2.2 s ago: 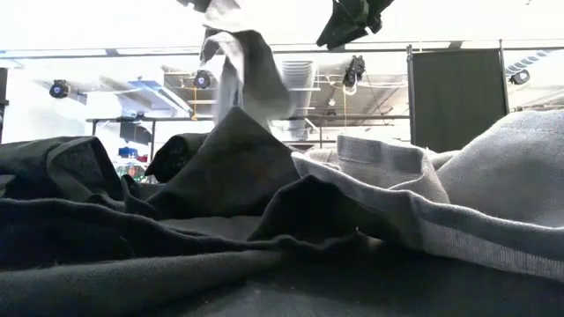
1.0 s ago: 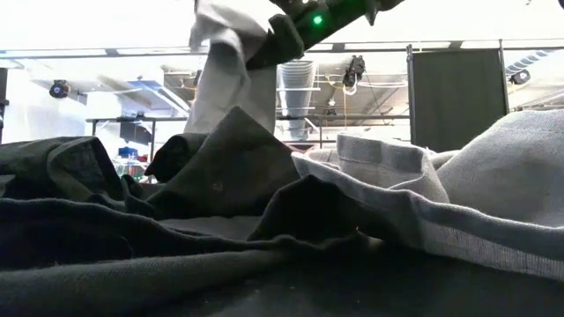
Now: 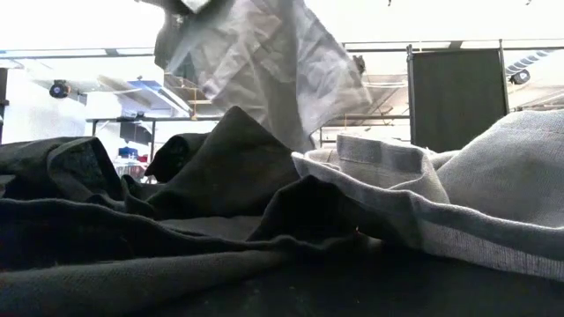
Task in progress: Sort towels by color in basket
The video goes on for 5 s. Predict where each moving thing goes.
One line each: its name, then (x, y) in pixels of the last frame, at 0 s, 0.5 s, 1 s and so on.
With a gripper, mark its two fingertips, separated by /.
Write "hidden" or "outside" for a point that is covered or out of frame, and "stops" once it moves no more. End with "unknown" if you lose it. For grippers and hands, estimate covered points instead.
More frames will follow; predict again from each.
light grey towel: (264, 60) (252, 62) (281, 89) (262, 77) (268, 73) (280, 78) (252, 79) (201, 84) (197, 85) (205, 85) (213, 85)
left gripper: (208, 11)/(204, 14) (196, 18)/(191, 21) (172, 21)/(166, 16) (189, 9)/(183, 7) (225, 16)/(217, 24) (251, 42)/(239, 48) (244, 52)/(240, 55) (205, 18)/(202, 22) (197, 10)/(194, 14) (202, 10)/(200, 14) (208, 10)/(205, 14)
right gripper: outside outside (263, 0)/(266, 3) outside outside outside (267, 5)/(270, 7) (281, 26)/(285, 27) (268, 27)/(273, 19) (246, 46)/(251, 45) (224, 66)/(229, 71)

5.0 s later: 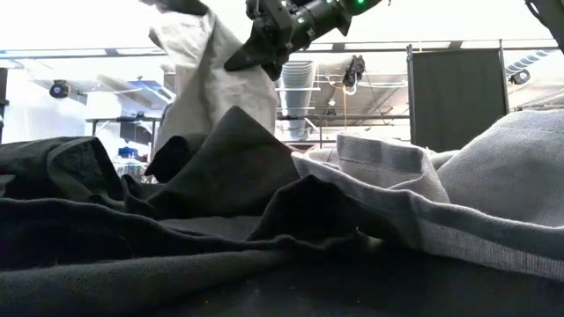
light grey towel: (213, 85) (231, 85) (248, 77) (242, 86) (240, 89) (235, 90) (193, 104) (160, 122) (143, 118) (146, 130) (161, 136)
left gripper: (208, 10)/(205, 14) (184, 45)/(186, 43) (171, 59)/(178, 54) (212, 45)/(215, 40) (226, 57)/(231, 52) (225, 67)/(228, 63) (191, 62)/(195, 59) (156, 72)/(161, 70) (144, 70)/(149, 69) (152, 97)/(157, 97) (169, 105)/(174, 103)
right gripper: (224, 66)/(229, 71) (235, 47)/(238, 51) (245, 34)/(248, 38) (243, 41)/(246, 45) (241, 43)/(244, 47) (242, 42)/(246, 47) (251, 46)/(257, 56) (259, 58)/(266, 69) (261, 66)/(267, 77) (264, 75)/(269, 85) (265, 79)/(270, 89)

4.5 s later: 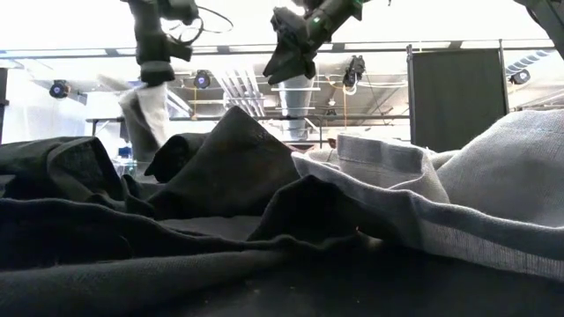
light grey towel: (146, 130) (161, 136) (166, 150) (163, 167) (162, 169) (158, 169) (155, 169) (152, 169) stops
left gripper: (152, 97)/(157, 97) (169, 105)/(174, 103) (176, 126)/(182, 124) (177, 151)/(184, 149) (183, 150)/(192, 147) (174, 151)/(186, 147) (161, 147)/(175, 142) (149, 144)/(163, 138) (141, 143)/(155, 136) (150, 151)/(162, 144) (159, 159)/(170, 153)
right gripper: (264, 75)/(269, 85) (265, 79)/(270, 89) (265, 82)/(271, 92) (264, 83)/(270, 93) (263, 86)/(269, 96) stops

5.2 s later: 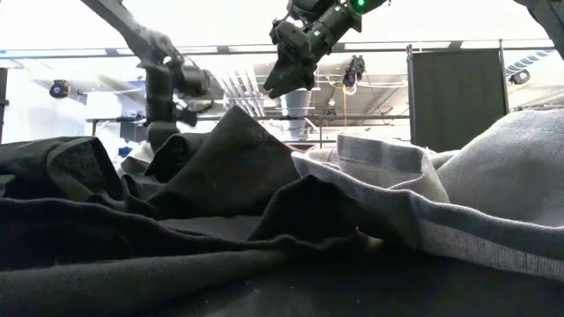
light grey towel: (148, 169) (150, 174) (152, 179) (153, 181) (153, 181) (153, 181) (153, 181) (153, 181) hidden hidden hidden
black towel with white tag: (187, 222) (187, 222) (187, 222) (187, 222) (187, 222) (187, 222) (187, 222) (187, 222) (189, 206) (191, 187) (194, 167)
left gripper: (162, 162)/(173, 157) (169, 147)/(177, 141) (177, 132)/(181, 124) (182, 113)/(185, 106) (184, 88)/(188, 85) (184, 81)/(189, 77) (189, 98)/(194, 92) (189, 93)/(194, 88) (193, 90)/(197, 85) (197, 87)/(202, 82) (201, 85)/(206, 79)
right gripper: (264, 88)/(270, 98) (266, 93)/(271, 103) (268, 98)/(273, 109) (259, 100)/(265, 108) (241, 97)/(246, 102) (273, 90)/(270, 120) (264, 100)/(272, 122) (250, 112)/(260, 130) (250, 83)/(259, 97) (254, 43)/(261, 53) (257, 4)/(263, 9)

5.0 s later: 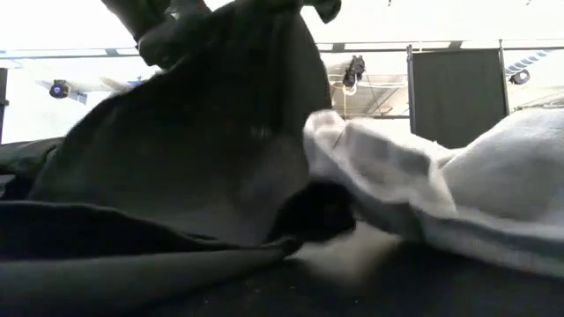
black towel with white tag: (194, 167) (240, 117) (286, 67) (305, 62) (317, 67) (314, 66) (315, 67) (318, 68) (322, 70) (322, 61) (295, 76)
grey woven towel: (458, 187) (456, 192) (453, 198) stops
left gripper: (201, 85)/(206, 79) (195, 49)/(199, 44) (188, 12)/(193, 9) (227, 41)/(230, 36) (277, 85)/(279, 79) (283, 89)/(282, 82) (301, 104)/(296, 97) (318, 111)/(313, 105) (328, 117)/(325, 111) (283, 37)/(282, 34) outside

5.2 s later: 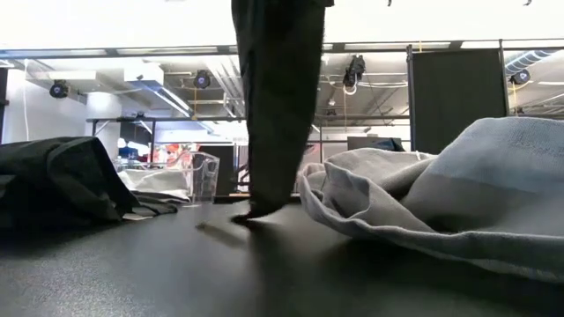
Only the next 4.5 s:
black towel with white tag: (278, 92) (250, 99) (250, 97) (234, 104) (235, 104) (241, 100) (262, 86) (304, 56) (297, 56) (303, 55)
left gripper: outside outside outside (231, 2)/(224, 0) (239, 2)/(232, 0) (235, 11)/(232, 5) (222, 30)/(224, 17) (229, 26)/(224, 9) (241, 18)/(237, 8) (260, 18)/(257, 13)
right gripper: outside (248, 0)/(252, 4) (248, 2)/(252, 5) (240, 19)/(243, 24) (238, 16)/(242, 20) (238, 13)/(241, 18) outside outside outside outside

